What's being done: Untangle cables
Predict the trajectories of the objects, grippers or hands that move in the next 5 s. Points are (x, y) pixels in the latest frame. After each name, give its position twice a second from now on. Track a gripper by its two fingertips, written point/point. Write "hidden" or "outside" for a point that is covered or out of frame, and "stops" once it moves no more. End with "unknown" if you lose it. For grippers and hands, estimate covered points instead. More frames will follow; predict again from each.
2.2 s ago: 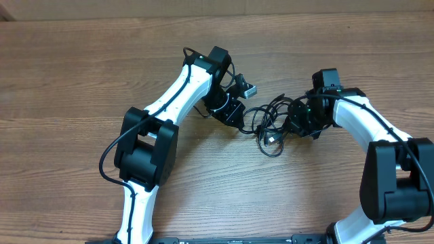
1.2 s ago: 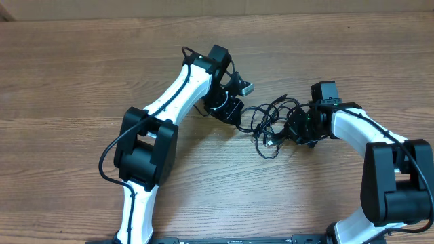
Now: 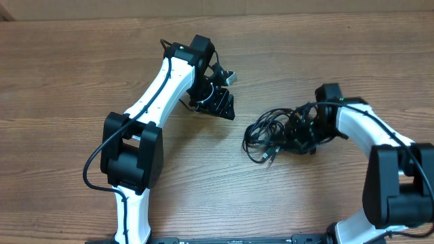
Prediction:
black cable bundle: (272, 131) (272, 131) (271, 132) (271, 136) (270, 138) (265, 140) (255, 142) (253, 143) (254, 142) (253, 144) (252, 147)
robot's left gripper: (219, 114)/(233, 117) (220, 115)/(231, 116) (224, 116)/(236, 118) (223, 118)/(236, 120) (229, 129)/(243, 131) (242, 140)/(242, 141) (233, 143)/(234, 143) (245, 143)/(247, 144) (225, 140)/(236, 142) (221, 143)/(228, 145) (228, 145)/(228, 145)
robot's right gripper: (272, 138)/(281, 146) (275, 122)/(289, 132) (273, 135)/(281, 140) (277, 148)/(277, 149) (276, 151)/(276, 151) (266, 152)/(266, 152) (252, 151)/(255, 153) (254, 132)/(267, 137) (264, 128)/(278, 136) (264, 132)/(279, 140) (257, 133)/(270, 141)

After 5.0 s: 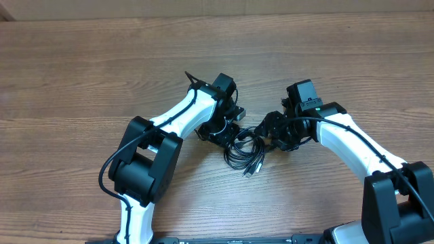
robot's left gripper: (228, 145)/(228, 145) (229, 142)/(231, 143) (226, 139)/(237, 143) (230, 135)/(239, 138) (234, 138)/(236, 138) (225, 143)/(234, 146) (232, 131)/(239, 133) (234, 135)/(236, 136) stops
robot's right gripper: (257, 133)/(270, 141) (250, 134)/(259, 142) (254, 134)/(261, 142) (258, 135)/(262, 142) (263, 141)/(263, 141) (251, 135)/(251, 135) (251, 135)/(251, 135) (247, 133)/(247, 133) (268, 118)/(268, 118) (293, 142)/(295, 145) (302, 123)/(316, 135)

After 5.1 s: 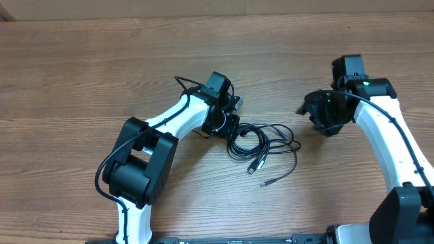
black cable bundle: (259, 144) (259, 144) (259, 144) (259, 144) (256, 139) (253, 132) (249, 125) (254, 122) (265, 123) (274, 123) (273, 123)
robot's left gripper: (233, 135)/(235, 135) (233, 135)/(235, 135) (233, 135)/(235, 135) (234, 135)/(234, 135) (231, 108)/(231, 108) (227, 85)/(227, 85) (226, 93)/(226, 93) (234, 98)/(234, 98) (233, 99)/(233, 99) (201, 98)/(201, 98) (199, 102)/(218, 101)
robot's right gripper: (298, 114)/(313, 126) (265, 111)/(280, 124) (264, 124)/(264, 124) (293, 135)/(293, 135) (290, 147)/(290, 147) (292, 147)/(295, 149) (281, 118)/(298, 129) (249, 113)/(266, 114) (260, 114)/(278, 116) (295, 122)/(295, 122) (286, 124)/(286, 124)

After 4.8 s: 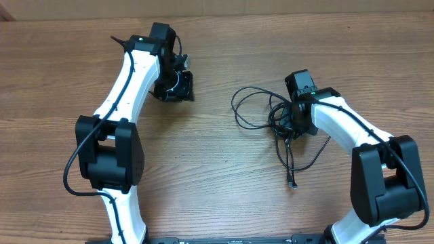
black cable bundle: (277, 123) (267, 123) (260, 124) (251, 124) (239, 123) (226, 121) (218, 120) (212, 116) (208, 116) stops
robot's left gripper: (184, 100)/(197, 99) (221, 110)/(244, 111) (231, 104)/(249, 104) (230, 108)/(230, 108) (199, 122)/(201, 122) (176, 115)/(176, 115) (151, 118)/(154, 118) (153, 112)/(167, 107) (171, 106)/(191, 101) (197, 103)/(207, 102) (198, 113)/(206, 111)
robot's right gripper: (293, 126)/(294, 126) (273, 120)/(273, 120) (258, 116)/(258, 116) (256, 122)/(256, 123) (258, 123)/(258, 123) (263, 129)/(263, 129) (277, 128)/(281, 130) (255, 122)/(268, 127) (246, 124)/(261, 130) (234, 133)/(247, 137) (224, 146)/(237, 152)

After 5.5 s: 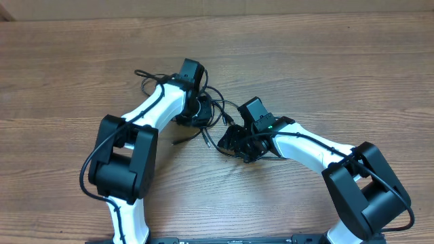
black cable bundle: (209, 119) (211, 123) (218, 133) (220, 133) (220, 132) (223, 132) stops
robot's left gripper: (200, 120)/(205, 119) (208, 130)/(208, 130) (216, 141)/(216, 141) (214, 138)/(221, 137) (220, 134)/(220, 134) (223, 133)/(223, 133) (227, 131)/(227, 131) (230, 129)/(230, 129) stops
robot's right gripper: (221, 146)/(236, 153) (221, 145)/(236, 152) (224, 145)/(236, 150) (228, 134)/(238, 143) (228, 134)/(237, 142) (229, 141)/(229, 141) (230, 138)/(233, 140) (231, 136)/(234, 138) (233, 135)/(236, 138) (234, 132)/(239, 136) (235, 127)/(241, 132)

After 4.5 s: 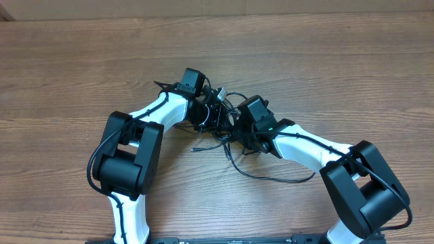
black cable bundle: (227, 131) (226, 131) (227, 132) (231, 128) (227, 122) (220, 122) (218, 121) (219, 123) stops
robot's left gripper: (232, 128)/(232, 128) (231, 127)/(231, 127) (237, 126)/(237, 126) (219, 113)/(219, 113) (196, 87)/(196, 87) (162, 69)/(162, 69) (179, 101)/(189, 93) (204, 111)/(221, 110) (219, 119)/(234, 123) (221, 125)/(228, 127) (225, 110)/(225, 110)
robot's right gripper: (234, 132)/(239, 136) (235, 127)/(241, 132) (236, 138)/(236, 138) (241, 139)/(241, 139) (243, 138)/(243, 138) (244, 137)/(244, 137) (244, 137)/(244, 137) (241, 134)/(241, 134) stops

